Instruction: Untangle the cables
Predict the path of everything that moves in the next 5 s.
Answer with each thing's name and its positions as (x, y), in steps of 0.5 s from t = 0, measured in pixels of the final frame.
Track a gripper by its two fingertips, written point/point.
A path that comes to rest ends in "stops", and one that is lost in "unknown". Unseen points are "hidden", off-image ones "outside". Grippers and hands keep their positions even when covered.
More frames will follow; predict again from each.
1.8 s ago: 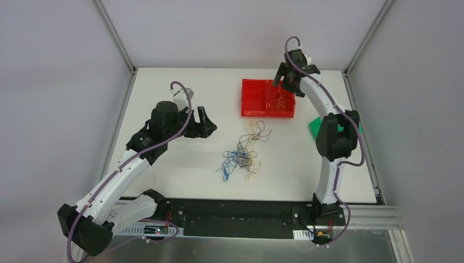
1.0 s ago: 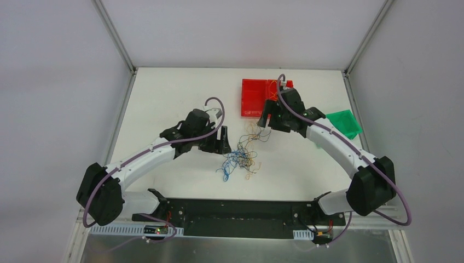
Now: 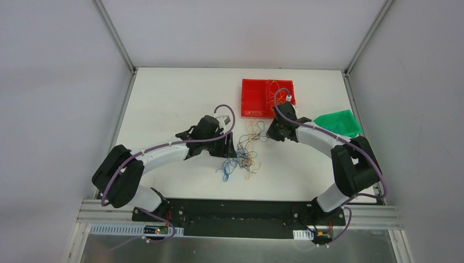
blue cable: (235, 158) (219, 152) (208, 146) (184, 149) (192, 141) (201, 133) (205, 131) (206, 130) (208, 129) stops
blue cable: (233, 164) (228, 156) (234, 142) (240, 154) (243, 160) (246, 164) (245, 166) (244, 166) (242, 166) (241, 165) (238, 163)
black cable: (246, 150) (245, 144) (252, 138) (264, 144) (258, 149) (253, 154) (251, 155) (251, 155) (251, 155) (250, 154) (249, 152)
robot's left gripper: (229, 154)/(237, 155) (226, 153)/(226, 153) (199, 141)/(200, 141) (175, 145)/(175, 145) (175, 142)/(175, 142) (195, 130)/(195, 130) (201, 120)/(201, 120) (201, 119)/(201, 119) (202, 119)/(202, 119) (206, 122)/(206, 122) (209, 123)/(209, 123)
robot's right gripper: (268, 135)/(268, 135) (280, 127)/(280, 127) (319, 126)/(319, 126) (346, 127)/(346, 127) (318, 126)/(318, 126) (256, 147)/(269, 147) (221, 149)/(234, 140) (208, 155)/(220, 142) (217, 155)/(230, 143) (225, 148)/(240, 138) (214, 144)/(226, 135)

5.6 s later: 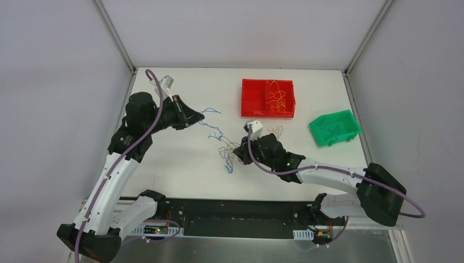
blue cable: (212, 124) (181, 107) (204, 105) (255, 95) (314, 102) (329, 117) (330, 121) stops
robot's left gripper: (203, 114)/(203, 114) (171, 93)/(171, 93) (204, 96)/(204, 96) (250, 85)/(250, 85) (317, 93)/(317, 93) (320, 115)/(329, 112) (301, 110)/(315, 110) (236, 111)/(252, 115) (198, 134)/(216, 139) (194, 138)/(213, 143) (195, 138)/(214, 144)
robot's right gripper: (234, 150)/(234, 150) (255, 154)/(255, 154) (256, 150)/(272, 148) (306, 132)/(326, 145) (338, 122)/(359, 140) (347, 119)/(368, 137) (332, 120)/(353, 136) (319, 110)/(336, 123) (325, 101)/(336, 114) (322, 112)/(328, 120) (326, 116)/(327, 117)

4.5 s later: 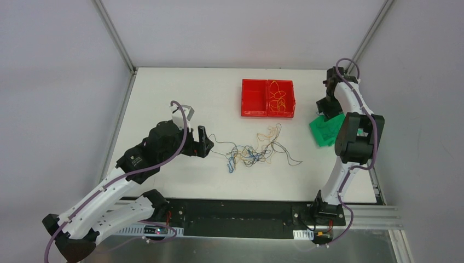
blue cable: (330, 121) (329, 122) (328, 123) (322, 126) (320, 126) (320, 125) (320, 124) (325, 125) (330, 128) (331, 133) (331, 133)
robot's left gripper: (194, 138)/(213, 143) (195, 138)/(214, 144) (195, 138)/(214, 144) (195, 139)/(214, 144) (194, 139)/(213, 145) (195, 139)/(214, 145) (195, 139)/(214, 146) (195, 140)/(214, 146) (195, 140)/(214, 146) (195, 140)/(214, 146) (204, 148)/(222, 155)
robot's right gripper: (322, 113)/(327, 121) (327, 116)/(327, 116) (327, 117)/(328, 118) (319, 124)/(320, 126) (318, 121)/(320, 126) (319, 119)/(322, 124) (319, 120)/(321, 122) (324, 119)/(324, 119) (340, 131)/(340, 131) (332, 139)/(332, 139) (328, 120)/(337, 137)

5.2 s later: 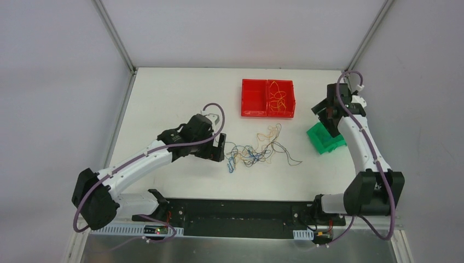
blue cable: (241, 158) (241, 158) (241, 158) (236, 156) (230, 147) (229, 144) (240, 149) (252, 154) (252, 154) (236, 150) (211, 141)
black cable: (255, 149) (255, 149) (255, 149) (249, 148) (232, 147) (221, 145) (240, 146) (265, 153) (265, 153) (252, 148) (229, 141)
yellow cable: (260, 144) (260, 144) (260, 144) (258, 145) (266, 139) (279, 133) (283, 134) (284, 135) (286, 133) (284, 132) (275, 136)
robot's left gripper: (205, 152)/(224, 157) (207, 149)/(223, 151) (213, 148)/(222, 148) (208, 143)/(208, 143) (175, 133)/(175, 132) (152, 135)/(152, 135) (176, 135)/(189, 125) (218, 143)/(235, 147) (242, 144)/(256, 154) (247, 149)/(247, 149) (187, 135)/(187, 135)
robot's right gripper: (318, 115)/(331, 131) (265, 141)/(281, 147) (254, 137)/(268, 141) (261, 140)/(261, 140) (287, 122)/(287, 122) (332, 128)/(332, 128) (300, 125)/(300, 125) (294, 126)/(294, 126) (299, 125)/(299, 125) (312, 125)/(312, 125) (344, 132)/(344, 132)

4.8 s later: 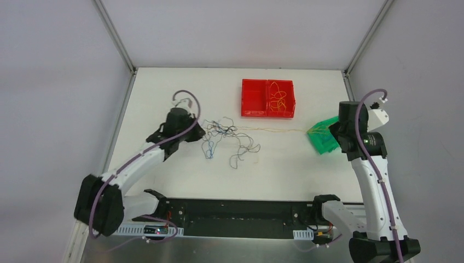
blue cable: (212, 142) (209, 139) (206, 137) (205, 137) (204, 137) (203, 138) (200, 141) (183, 141) (186, 142) stops
black cable: (230, 139) (227, 143) (224, 146) (223, 147) (223, 147) (222, 148) (222, 149) (206, 148) (208, 147) stops
yellow cable: (279, 131) (267, 143) (255, 155) (250, 160) (250, 160) (250, 159) (249, 159) (237, 153) stops
robot's left gripper: (204, 132)/(205, 132) (184, 135)/(184, 135) (205, 129)/(205, 129) (204, 127)/(204, 127) (204, 128)/(204, 128) (204, 129)/(204, 129) (203, 131)/(203, 131) (183, 131)/(183, 131) (185, 131)/(185, 131) (188, 132)/(188, 132) (188, 132)/(189, 132)
robot's right gripper: (339, 129)/(339, 129) (328, 131)/(329, 132) (275, 135)/(285, 139) (252, 148)/(261, 150) (249, 152)/(258, 156) (248, 151)/(256, 153) (255, 153)/(255, 153) (316, 135)/(316, 135) (289, 139)/(294, 143) (239, 142)/(248, 143) (231, 146)/(239, 144)

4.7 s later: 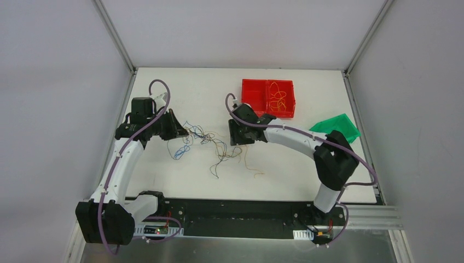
black cable: (210, 147) (211, 147) (211, 147) (216, 147) (207, 148) (199, 152) stops
yellow cable: (239, 151) (239, 152) (240, 152) (249, 139) (250, 134) (253, 134) (252, 139) stops
robot's left gripper: (188, 132)/(188, 132) (188, 132)/(189, 132) (188, 132)/(188, 132) (187, 132)/(187, 132) (179, 135)/(179, 135) (181, 134)/(181, 134) stops
robot's right gripper: (232, 143)/(241, 142) (233, 147)/(240, 145) (243, 149)/(243, 149) (278, 141)/(278, 141) (324, 142)/(324, 142) (311, 139)/(314, 142) (261, 135)/(275, 137) (231, 110)/(249, 114) (222, 117)/(235, 131) (219, 120)/(229, 131) (221, 129)/(221, 129)

